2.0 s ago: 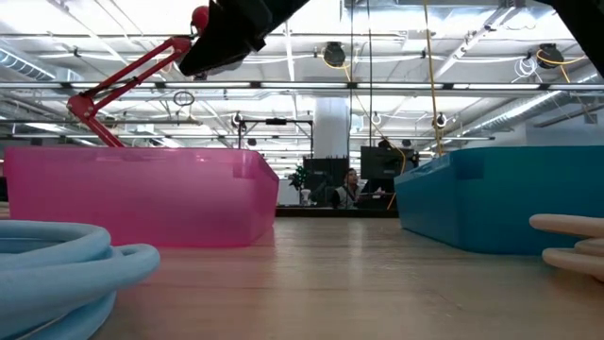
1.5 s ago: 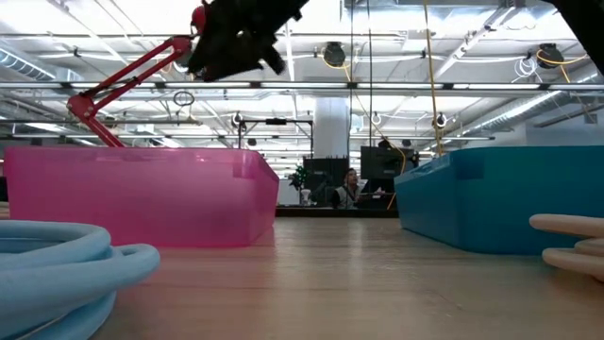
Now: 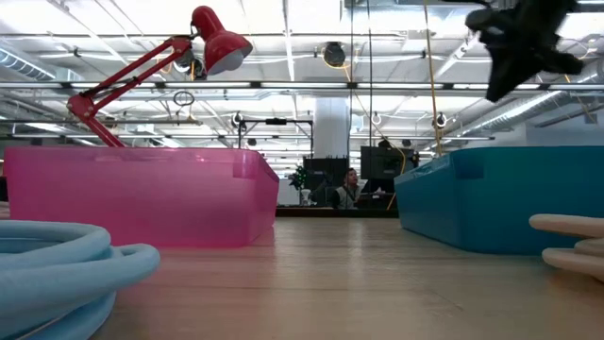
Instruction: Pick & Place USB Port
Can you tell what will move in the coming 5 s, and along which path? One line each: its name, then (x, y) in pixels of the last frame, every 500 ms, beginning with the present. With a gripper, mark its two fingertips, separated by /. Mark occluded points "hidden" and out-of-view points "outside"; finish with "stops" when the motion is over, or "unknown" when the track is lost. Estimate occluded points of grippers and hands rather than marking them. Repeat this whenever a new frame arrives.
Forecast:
light blue coiled cable: hidden hidden hidden hidden hidden hidden hidden hidden (428, 139) (477, 94) (520, 129)
robot's right gripper: (487, 103)/(490, 104) (499, 132)/(499, 133) (489, 164)/(496, 163) (447, 169)/(466, 170) (423, 183)/(450, 184) (417, 196)/(443, 197) (417, 224)/(443, 224) (426, 236)/(431, 236) (387, 123)/(390, 125) (492, 23)/(489, 32) (564, 132)/(555, 138)

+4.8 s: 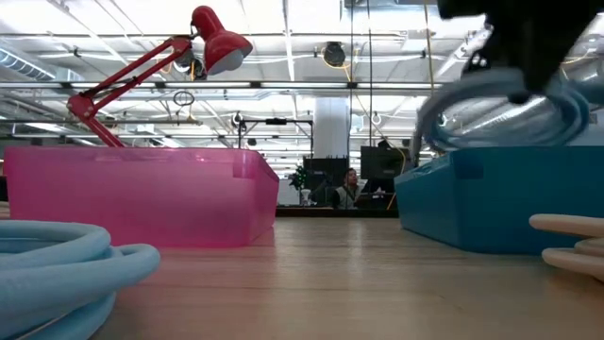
light blue coiled cable: (502, 115) (538, 144) hidden hidden hidden hidden hidden hidden hidden hidden hidden
robot's left gripper: outside outside outside (131, 59)/(160, 54) (83, 162)/(104, 161) (75, 192)/(113, 187) (169, 177)/(196, 162) (235, 170)/(257, 160) (231, 195)/(251, 193) (251, 164)/(271, 154) (273, 92)/(293, 70)
robot's right gripper: (526, 90)/(519, 97) (590, 144)/(573, 155) (571, 25)/(539, 76) outside outside outside outside outside outside (481, 9)/(479, 43) outside

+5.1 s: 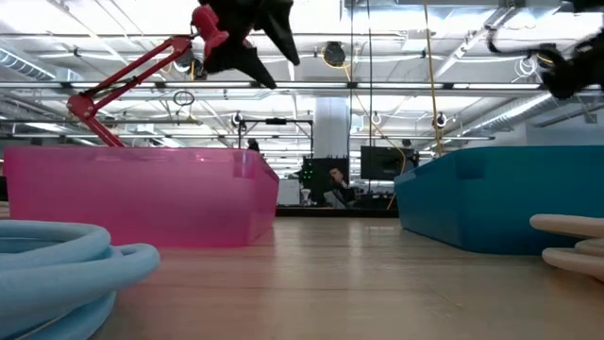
teal plastic bin: (510, 198) (510, 198) (510, 198) (510, 198) (510, 198) (510, 198) (508, 198) (504, 198) (497, 198) stops
dark green cable bundle: hidden hidden hidden hidden hidden hidden hidden hidden hidden (525, 86) (366, 69)
robot's left gripper: (274, 85)/(296, 62) (270, 69)/(294, 41) (269, 66)/(293, 37) (273, 65)/(297, 36) (273, 65)/(297, 35) (271, 59)/(296, 29) (269, 54)/(294, 24) (269, 55)/(295, 24) (270, 55)/(296, 25) (274, 56)/(299, 27) (238, 35)/(261, 12)
robot's right gripper: outside outside outside outside outside outside outside outside outside (575, 68)/(575, 68) (361, 64)/(361, 64)

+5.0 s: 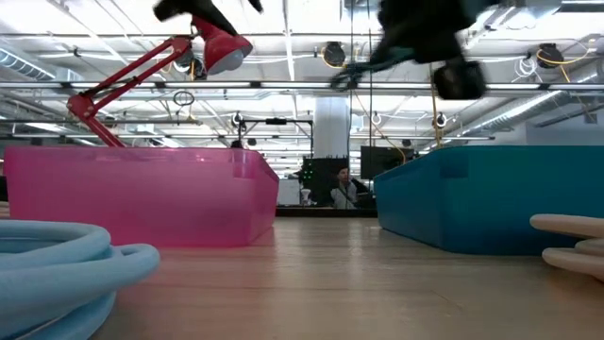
dark green cable bundle: (366, 69) (243, 76) (250, 128) hidden hidden hidden hidden hidden hidden hidden hidden
beige coiled cable: (579, 246) (579, 246) (579, 246) (579, 246) (579, 246) (579, 246) (579, 246) (579, 246) (578, 244) (570, 246) (567, 247)
robot's left gripper: (238, 35)/(261, 12) (189, 17)/outside (178, 11)/outside (178, 11)/outside (177, 10)/outside (145, 24)/(157, 0) (144, 25)/(155, 1) (154, 13)/outside outside outside outside
robot's right gripper: (361, 64)/(361, 64) (236, 87)/(236, 87) (242, 134)/(245, 136) (213, 85)/(233, 107) outside outside outside outside outside outside outside

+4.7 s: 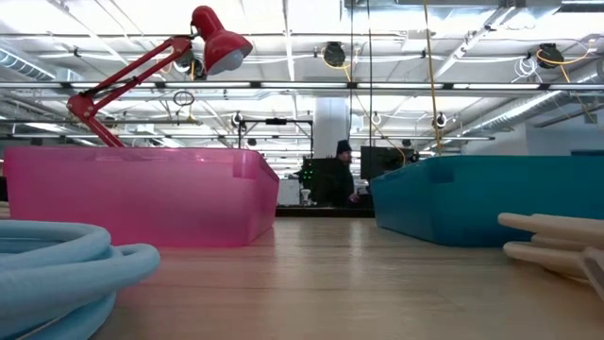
beige coiled cable: (565, 247) (567, 247) (570, 247) (547, 132) (506, 39) (437, 131) (442, 152) (447, 172) hidden hidden hidden
robot's left gripper: outside outside outside outside outside outside outside outside outside outside (207, 96)/(227, 88)
robot's right gripper: outside outside outside outside outside/(448, 6) (411, 138)/(417, 139) (414, 163)/(420, 165) (426, 180)/(432, 182) (410, 172)/(441, 182) outside outside

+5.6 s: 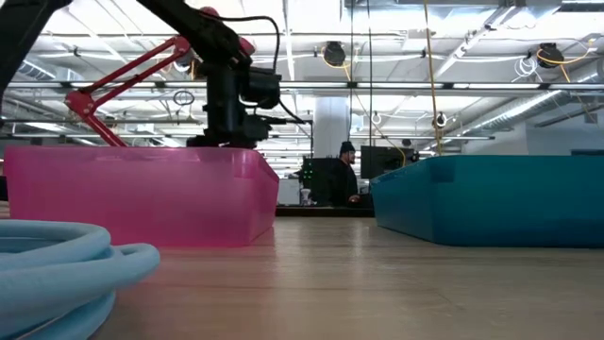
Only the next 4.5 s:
dark purple cable bundle: hidden hidden hidden hidden hidden (268, 128) (242, 8) (219, 108) (212, 148) (205, 188)
robot's left gripper: (217, 187)/(233, 186) (225, 196)/(241, 197) (219, 212)/(236, 213) (213, 216)/(230, 219) (224, 218)/(225, 218) (270, 129)/(270, 129) (231, 7)/(231, 7) (220, 100)/(220, 100) (212, 154)/(230, 143) (185, 76)/(205, 62)

